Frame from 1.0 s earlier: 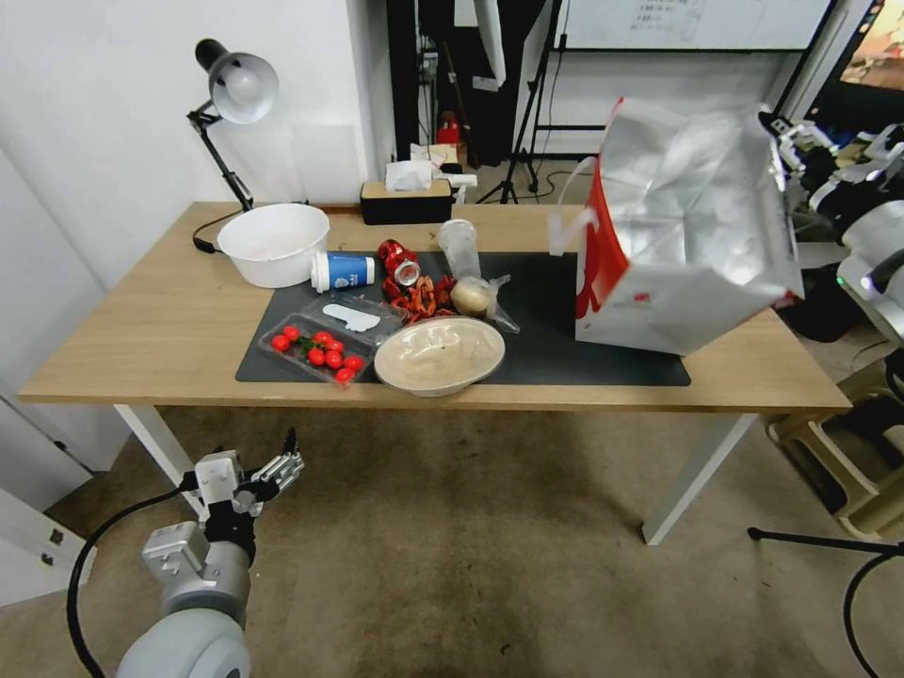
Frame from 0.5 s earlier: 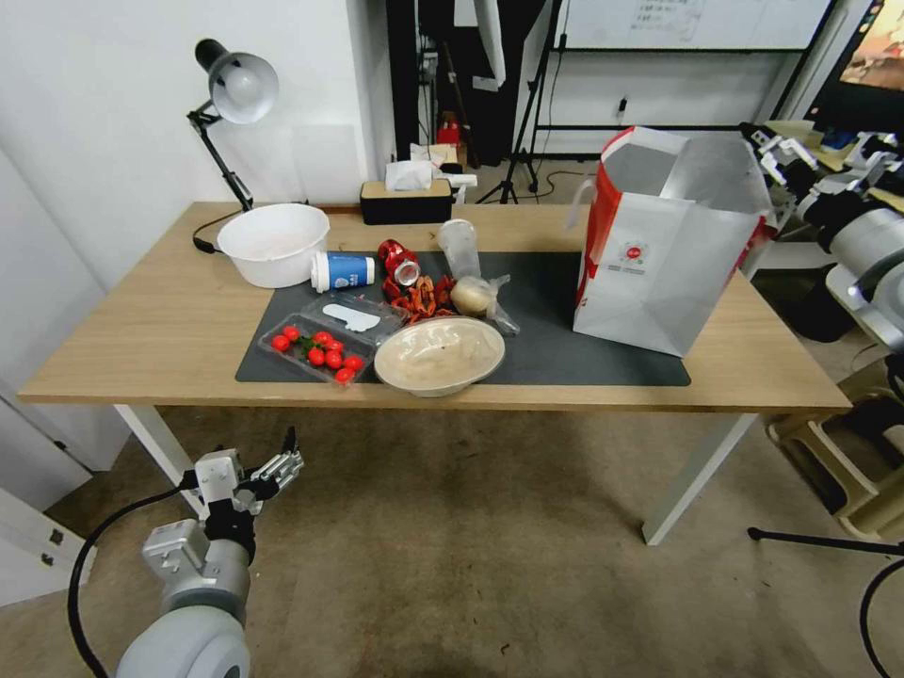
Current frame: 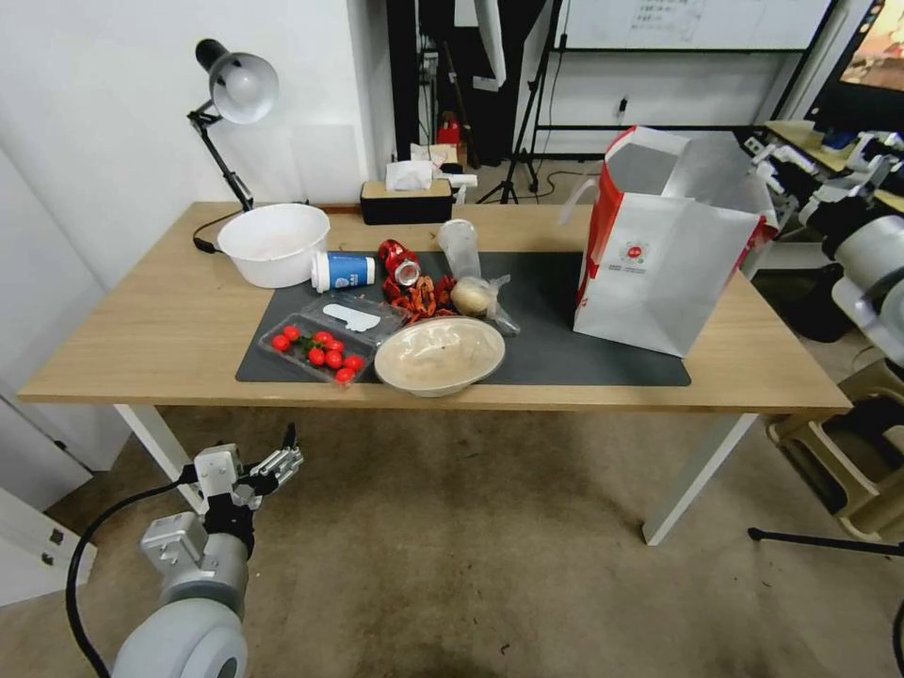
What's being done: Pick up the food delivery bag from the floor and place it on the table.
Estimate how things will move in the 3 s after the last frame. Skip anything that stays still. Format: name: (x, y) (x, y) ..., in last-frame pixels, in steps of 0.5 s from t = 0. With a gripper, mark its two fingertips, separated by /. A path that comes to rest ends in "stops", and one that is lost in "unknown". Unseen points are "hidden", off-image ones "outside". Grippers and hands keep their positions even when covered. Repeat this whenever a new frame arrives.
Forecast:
robot's right gripper: (772, 155)/(737, 129) (722, 176)/(669, 182) (702, 272)/(640, 284) (702, 373)/(640, 378) (698, 410)/(638, 409) stops

